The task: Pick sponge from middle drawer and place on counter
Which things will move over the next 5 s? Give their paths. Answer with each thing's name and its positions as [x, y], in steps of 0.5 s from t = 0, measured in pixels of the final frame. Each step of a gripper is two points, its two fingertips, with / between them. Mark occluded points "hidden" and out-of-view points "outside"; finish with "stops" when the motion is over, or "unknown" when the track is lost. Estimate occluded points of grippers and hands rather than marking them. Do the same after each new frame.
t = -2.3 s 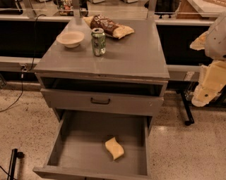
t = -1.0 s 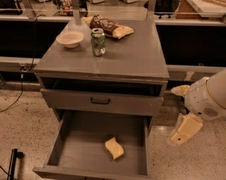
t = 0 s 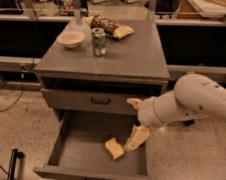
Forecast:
robot gripper with yellow fingers: [127, 101]/[126, 149] [129, 98]/[125, 145] [126, 104]/[122, 150] [130, 114]/[124, 156] [130, 120]/[124, 161] [126, 123]/[120, 162] [119, 128]/[114, 166] [118, 130]/[112, 166] [117, 133]/[111, 166] [118, 135]/[111, 163] [116, 139]/[110, 157]

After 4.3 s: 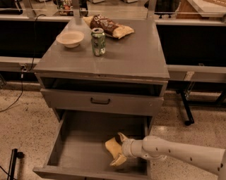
yellow sponge: [114, 148] [114, 147] [115, 144] [116, 140] [119, 131] [123, 118] [127, 108] [131, 97] [133, 78] [129, 69] [125, 59]
robot gripper with yellow fingers: [118, 133]/[111, 165] [117, 138]/[110, 159] [117, 137]/[112, 154] [117, 134]/[114, 149] [119, 123]/[118, 139] [123, 109]/[124, 127] [125, 98]/[130, 118] [127, 87]/[136, 107] [131, 69]/[138, 88] [129, 61]/[132, 78] [127, 53]/[127, 67]

